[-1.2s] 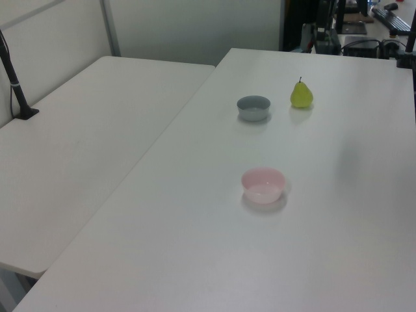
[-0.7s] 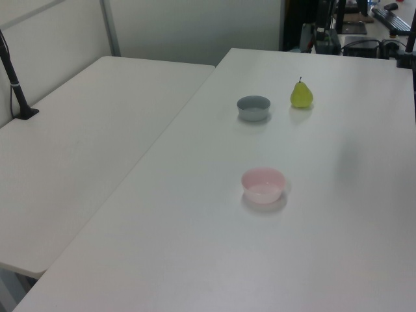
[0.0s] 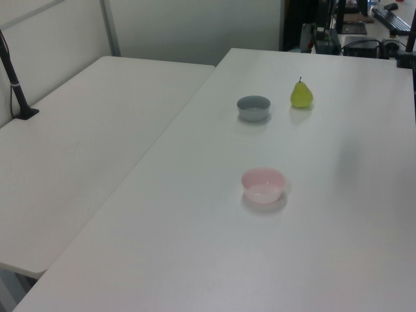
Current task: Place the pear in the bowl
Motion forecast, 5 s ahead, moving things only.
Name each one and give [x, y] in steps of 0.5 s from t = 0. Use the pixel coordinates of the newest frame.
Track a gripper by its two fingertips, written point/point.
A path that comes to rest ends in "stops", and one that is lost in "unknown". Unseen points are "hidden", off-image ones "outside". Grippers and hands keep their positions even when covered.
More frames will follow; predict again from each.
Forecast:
green pear: [302, 96] [302, 96] [302, 96] [302, 96] [302, 96] [302, 96] [301, 96] [299, 95] [301, 79] [301, 62] [289, 75]
gripper: [326, 30]/[320, 40] [327, 28]/[323, 38] [333, 27]/[336, 38] [318, 48]/[319, 61] [308, 71]/[309, 85] [305, 82]/[304, 96] [304, 89]/[303, 102] [301, 94]/[300, 103] [300, 79]/[300, 87] [307, 55]/[305, 63] [295, 67]/[292, 77]

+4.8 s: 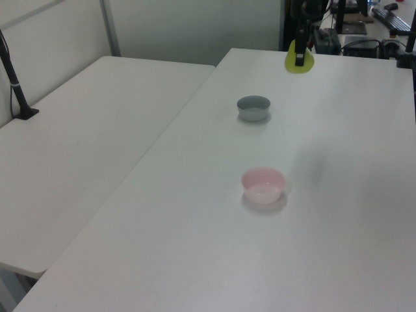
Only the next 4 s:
green pear: [299, 58] [280, 93] [264, 140] [261, 162] [263, 171] [260, 178] stops
gripper: [302, 57]/[299, 66] [286, 83]/[282, 94] [266, 139]/[262, 154] [263, 156]/[259, 171] [266, 166]/[262, 182] [265, 157]/[259, 178] [276, 108]/[266, 126] [308, 48]/[298, 61] [315, 36]/[310, 48]

